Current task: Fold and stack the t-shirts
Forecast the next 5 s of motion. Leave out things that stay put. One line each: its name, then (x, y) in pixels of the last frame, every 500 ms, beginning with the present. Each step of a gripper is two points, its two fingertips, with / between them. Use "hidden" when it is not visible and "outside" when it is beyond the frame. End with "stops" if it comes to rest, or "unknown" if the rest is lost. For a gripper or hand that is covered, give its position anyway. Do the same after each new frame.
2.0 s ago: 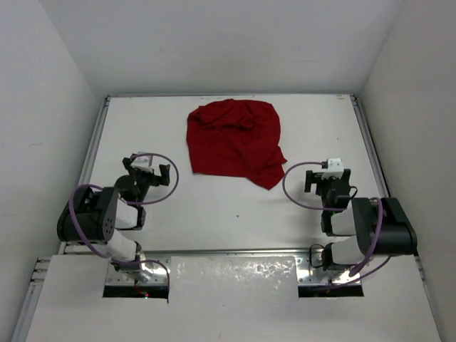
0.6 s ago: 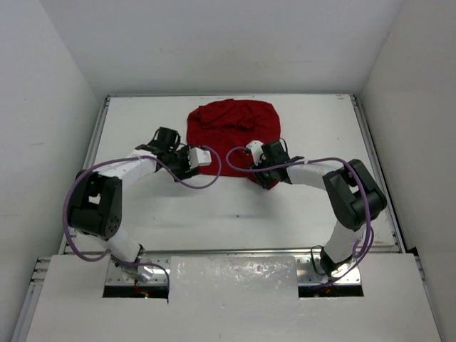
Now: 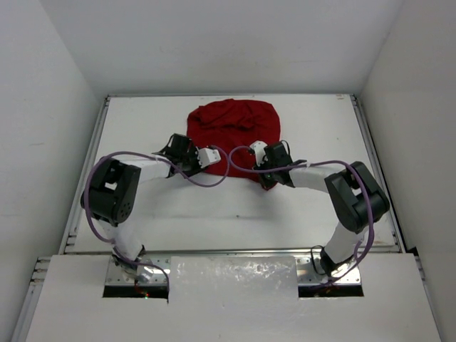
red t-shirt: (235, 140) (241, 128) (239, 148) (237, 167) (235, 180) (238, 180) (238, 180) (238, 179) (247, 161) stops
robot's left gripper: (195, 164)/(197, 171) (194, 131)/(195, 132) (166, 87)/(167, 90) (185, 77)/(187, 80) (177, 100)/(195, 107) (170, 160)/(177, 178) (163, 192)/(163, 214) (166, 202)/(166, 204) (163, 159)/(164, 160) (163, 178)/(164, 179) (162, 177)/(163, 178)
robot's right gripper: (261, 181)/(261, 181) (271, 158)/(271, 158) (306, 97)/(306, 97) (287, 88)/(287, 88) (258, 102)/(279, 98) (290, 146)/(299, 146) (285, 202)/(296, 205) (286, 197)/(286, 197) (298, 151)/(299, 151) (302, 150)/(323, 153) (277, 215)/(293, 215)

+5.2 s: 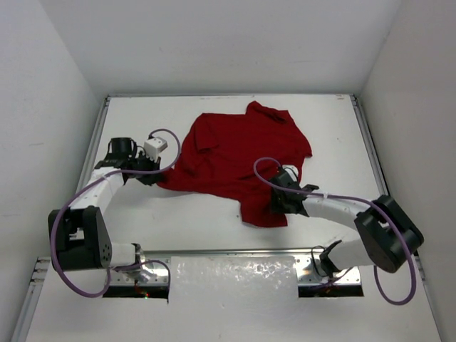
red t-shirt: (244, 161) (242, 146) (251, 97) (260, 95) (249, 144) (247, 152) (247, 152) (248, 147) (249, 133) (250, 118) (232, 161)
robot's left gripper: (161, 177)/(163, 178) (164, 159)/(166, 159) (152, 23)/(153, 23) (167, 88)/(169, 89) (152, 182)/(161, 187) (143, 178)/(152, 183) (149, 179)/(163, 181) (163, 189)/(164, 189) (146, 51)/(147, 52) (147, 97)/(149, 98) (147, 200)/(148, 200)
robot's right gripper: (274, 210)/(282, 210) (278, 189)/(278, 189) (309, 47)/(309, 47) (306, 96)/(306, 96) (292, 203)/(292, 203) (296, 206)/(296, 206) (297, 206)/(297, 206) (297, 204)/(297, 204) (292, 81)/(292, 81) (319, 71)/(319, 71) (301, 210)/(301, 210)

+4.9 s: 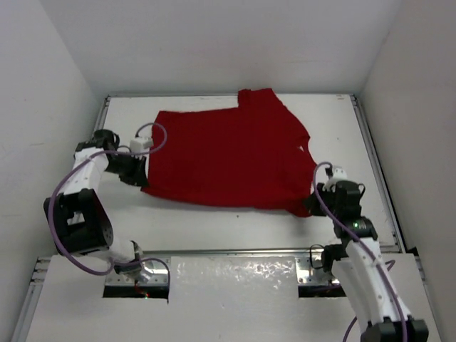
red t-shirt: (232, 157) (228, 178) (228, 169) (229, 165) stops
robot's left gripper: (147, 185)/(148, 185) (141, 213)/(142, 213) (140, 193)/(141, 193) (141, 186)/(143, 186) (132, 152)/(140, 157) (149, 176)/(154, 185) (149, 171)/(153, 180) (151, 181)/(152, 183) (146, 180)/(147, 181) (141, 183)/(143, 183) (140, 180)/(148, 183)
robot's right gripper: (304, 200)/(304, 200) (298, 215)/(298, 215) (294, 184)/(294, 184) (292, 173)/(292, 173) (291, 172)/(291, 172) (291, 173)/(291, 173) (291, 174)/(291, 174) (291, 174)/(291, 174) (294, 167)/(294, 167) (294, 165)/(294, 165) (289, 167)/(297, 168)

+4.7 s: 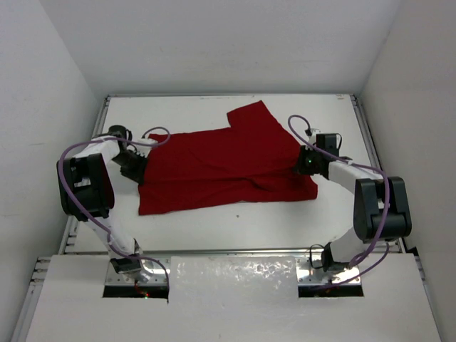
red t-shirt: (228, 163) (228, 163) (228, 163) (231, 169) (233, 176) (235, 182) (235, 182) (235, 182) (235, 182) (234, 184) (233, 191)
robot's left gripper: (142, 183)/(143, 184) (134, 174)/(145, 177) (135, 209)/(149, 210) (149, 210)/(150, 210) (140, 209)/(142, 210) (124, 200)/(136, 202) (142, 152)/(151, 152) (153, 152)/(163, 151) (156, 149)/(166, 148) (165, 148)/(166, 149) (156, 155)/(157, 156)
robot's right gripper: (294, 169)/(294, 169) (294, 163)/(308, 166) (303, 188)/(318, 194) (310, 192)/(310, 192) (314, 222)/(315, 222) (318, 197)/(337, 207) (291, 113)/(303, 115) (273, 117)/(282, 120) (279, 123)/(282, 124) (282, 131)/(282, 131) (294, 161)/(294, 161)

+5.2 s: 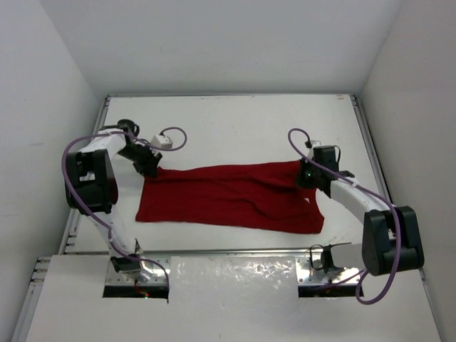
robot's left gripper: (155, 174)/(157, 177) (148, 164)/(152, 170) (160, 168)/(164, 171) (162, 173)/(162, 174) (157, 129)/(158, 129) (157, 149)/(158, 150) (154, 166)/(155, 167) (151, 179)/(155, 183) (145, 169)/(151, 175) (144, 177)/(148, 189) (144, 185)/(145, 191)
robot's right gripper: (295, 181)/(295, 181) (295, 182)/(295, 182) (296, 182)/(296, 182) (295, 176)/(295, 176) (295, 130)/(295, 130) (295, 146)/(295, 146) (298, 174)/(298, 174) (295, 184)/(295, 184) stops

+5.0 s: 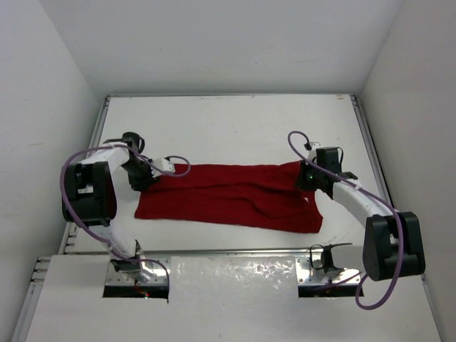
red t-shirt: (231, 195) (231, 195) (229, 183) (229, 194) stops
robot's left gripper: (144, 185)/(145, 191) (147, 177)/(148, 178) (152, 134)/(153, 135) (144, 163)/(145, 165) (145, 180)/(147, 185) (164, 128)/(169, 140) (173, 156)/(179, 164) (172, 164)/(179, 171) (173, 156)/(179, 163) (212, 142)/(215, 148) (270, 179)/(272, 189)
robot's right gripper: (295, 184)/(295, 184) (295, 175)/(295, 175) (297, 132)/(297, 132) (298, 168)/(298, 168) (296, 186)/(296, 186) (290, 197)/(298, 197) (270, 172)/(280, 170) (267, 176)/(273, 174) (266, 178)/(274, 176) (291, 165)/(302, 165) (302, 190)/(309, 191)

